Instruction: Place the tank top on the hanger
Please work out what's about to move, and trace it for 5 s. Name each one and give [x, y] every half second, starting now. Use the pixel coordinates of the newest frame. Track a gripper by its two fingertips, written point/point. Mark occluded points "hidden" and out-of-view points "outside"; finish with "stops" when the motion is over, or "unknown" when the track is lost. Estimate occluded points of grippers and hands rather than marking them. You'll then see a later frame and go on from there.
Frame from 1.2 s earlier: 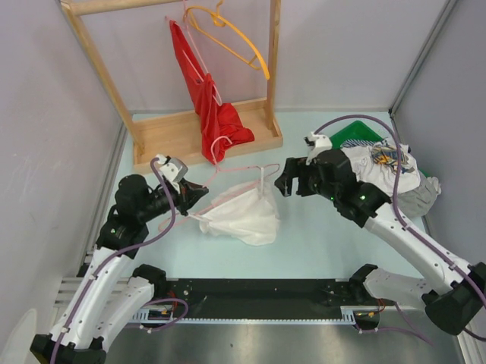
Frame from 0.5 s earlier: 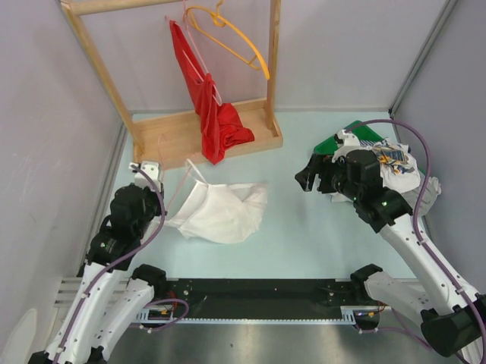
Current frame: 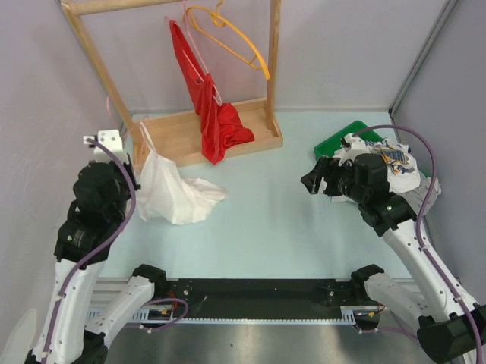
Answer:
white tank top: [174, 191] [155, 156] [153, 139] [150, 128] [149, 127] [151, 130] stops
pink wire hanger: [128, 152] [125, 93] [121, 68] [114, 56] [111, 57] [113, 62] [114, 69] [111, 70] [111, 67] stops
robot's left gripper: [126, 162]/[126, 162] [120, 102]/[120, 102] [110, 62]/[110, 62] [108, 57]/[108, 57] [104, 53]/[104, 53] [109, 59]/[109, 59] [108, 63]/[108, 63] [104, 69]/[115, 67] [92, 72]/[124, 66] [86, 115]/[121, 106] [160, 165]/[189, 168]

